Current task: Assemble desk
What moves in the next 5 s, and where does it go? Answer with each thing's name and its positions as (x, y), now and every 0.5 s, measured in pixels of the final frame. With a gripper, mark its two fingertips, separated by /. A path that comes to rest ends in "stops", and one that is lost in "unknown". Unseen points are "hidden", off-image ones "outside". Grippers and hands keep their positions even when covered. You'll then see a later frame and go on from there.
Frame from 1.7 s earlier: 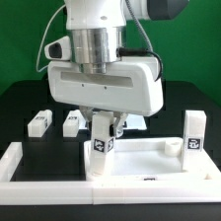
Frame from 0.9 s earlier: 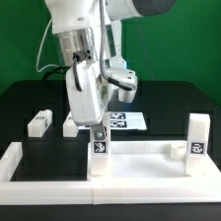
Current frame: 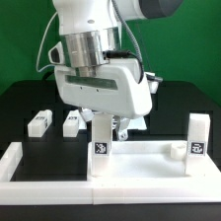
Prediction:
gripper: (94, 131)/(117, 139) (88, 133)/(119, 137) (99, 133)/(110, 137) (109, 132)/(107, 138) (114, 134)/(109, 140) (105, 129)/(117, 140) (86, 131)/(119, 137) (93, 132)/(110, 137) (96, 132)/(102, 138) (101, 133)/(97, 139) (101, 132)/(96, 138)

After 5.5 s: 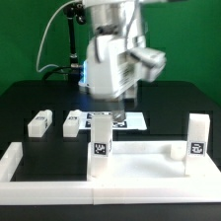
white desk top: (148, 166) (148, 166) (148, 166) (148, 166) (148, 166) (148, 166) (148, 165) (147, 165) (147, 166) (133, 161) (130, 157)
white desk leg: (102, 147) (102, 147) (102, 147) (102, 147) (102, 147) (102, 147) (101, 146) (100, 146) (100, 147) (103, 146) (123, 146)
white desk leg: (197, 146) (197, 146) (197, 146) (197, 146) (197, 146) (197, 146) (197, 146) (196, 146) (196, 146) (182, 135) (174, 124)
gripper: (131, 108)/(122, 118) (139, 107)/(132, 116) (143, 112)/(139, 124) (149, 116)/(145, 129) (145, 138)/(145, 147) (150, 146)/(151, 155) (150, 150)/(150, 151) (150, 150)/(150, 151) (150, 150)/(150, 151) (122, 144)/(124, 145) (111, 142)/(114, 143)

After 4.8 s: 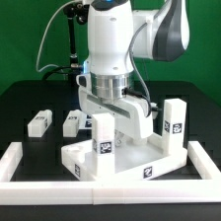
white desk top: (125, 158) (137, 157) (146, 155) (140, 155) (136, 155) (134, 154) (137, 158) (142, 162) (144, 165) (143, 166) (143, 166)
white desk leg: (104, 146) (152, 146) (177, 141) (184, 133) (182, 127) (178, 121) (179, 121) (180, 122) (181, 123) (181, 125) (181, 125)
white desk leg: (174, 128) (173, 119) (164, 112) (137, 109) (119, 111) (104, 114) (101, 117) (101, 120) (101, 122) (100, 124) (100, 125)
gripper: (113, 142)/(115, 143) (109, 142)/(112, 143) (107, 147)/(110, 147) (101, 153)/(104, 153) (95, 156)/(98, 155) (118, 162)/(119, 161) (112, 162)/(112, 161) (134, 169)/(134, 167) (140, 175)/(140, 174) (137, 179)/(137, 171) (136, 184)/(136, 167)

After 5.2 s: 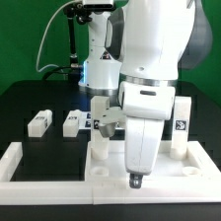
white desk top: (143, 166) (143, 166) (140, 165) (137, 164) stops
white desk leg: (181, 125) (181, 125) (178, 125) (176, 125) stops
white desk leg: (100, 125) (100, 125) (97, 124) (95, 124) stops
gripper: (135, 184)/(135, 167) (109, 166)/(113, 151) (79, 153)/(99, 141) (46, 138)/(78, 130) (15, 128)/(54, 125) (8, 121)/(42, 122) (17, 120)/(44, 122) (27, 107)/(51, 106) (28, 114)/(49, 116) (33, 114)/(53, 117) (50, 113)/(70, 116)

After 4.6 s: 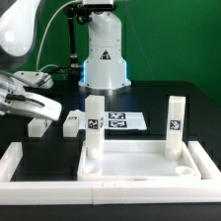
white desk leg: (72, 123) (72, 123) (72, 123) (74, 124) (75, 124) (77, 113) (80, 99) (97, 85) (126, 75) (125, 72) (131, 75)
gripper: (34, 114)/(54, 117) (52, 115)/(72, 118) (60, 120)/(81, 123) (61, 123)/(81, 126) (66, 124)/(76, 125) (65, 118)/(75, 119) (67, 92)/(77, 92) (100, 72)/(111, 72) (118, 68)/(129, 68) (119, 55)/(134, 54) (120, 61)/(137, 60)

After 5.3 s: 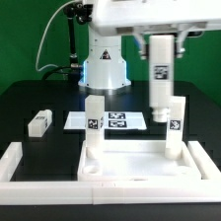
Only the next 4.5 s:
white desk leg: (161, 77) (175, 88) (193, 119) (193, 123) (191, 129) (190, 135) (187, 135) (185, 135) (187, 136) (190, 137)
gripper: (157, 57)/(177, 56) (165, 65)/(184, 64) (184, 101)/(203, 100) (183, 110)/(200, 110) (183, 117)/(201, 116) (183, 117)/(200, 117) (180, 117)/(197, 117) (178, 116)/(195, 116) (179, 118)/(196, 118) (182, 118)/(200, 118)

